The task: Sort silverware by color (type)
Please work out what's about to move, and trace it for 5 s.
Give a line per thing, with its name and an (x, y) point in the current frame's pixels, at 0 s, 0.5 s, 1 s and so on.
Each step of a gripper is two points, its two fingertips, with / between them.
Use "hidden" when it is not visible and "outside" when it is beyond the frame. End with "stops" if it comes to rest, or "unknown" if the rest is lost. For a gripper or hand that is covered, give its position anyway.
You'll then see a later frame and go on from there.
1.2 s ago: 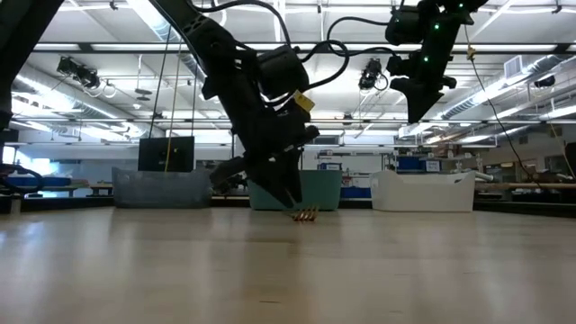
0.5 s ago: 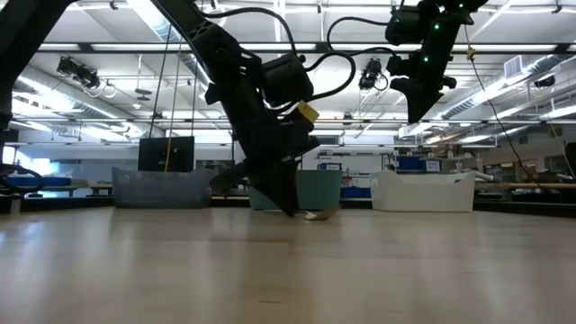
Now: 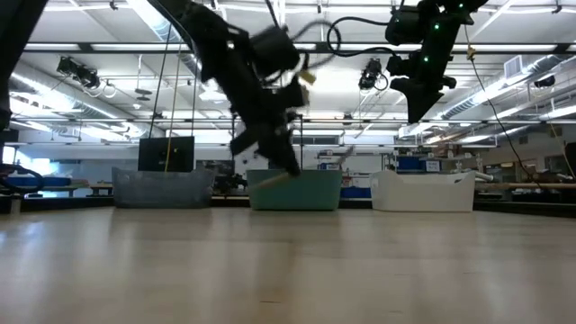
gold fork: (301, 171) (292, 142) (293, 144) (301, 135) hidden hidden hidden hidden hidden hidden hidden
robot's left gripper: (298, 179)/(297, 179) (282, 147)/(282, 147) (296, 137)/(296, 137) (305, 153)/(306, 153) (303, 137)/(307, 135) (251, 54)/(255, 51) (185, 26)/(188, 20) (150, 58)/(152, 52) (156, 94)/(157, 89) (156, 99)/(157, 94) (157, 108)/(157, 103)
robot's right gripper: (410, 123)/(415, 121) (405, 120)/(410, 119) (399, 118)/(404, 117) (399, 118)/(404, 117) (398, 116)/(403, 116) (410, 50)/(415, 53) (427, 39)/(432, 44) (416, 70)/(417, 78) (416, 83)/(416, 91) (415, 82)/(416, 90) (422, 68)/(421, 77)

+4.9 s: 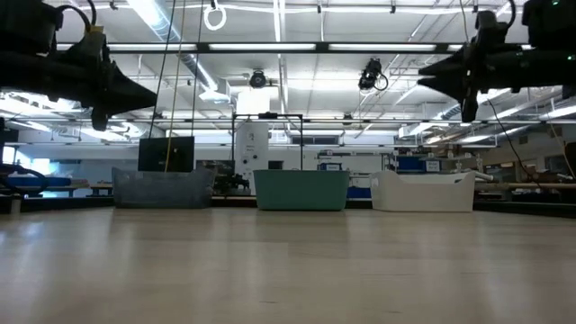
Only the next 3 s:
robot's right gripper: (417, 77)/(417, 86) (433, 68)/(431, 78) (436, 62)/(434, 71) stops

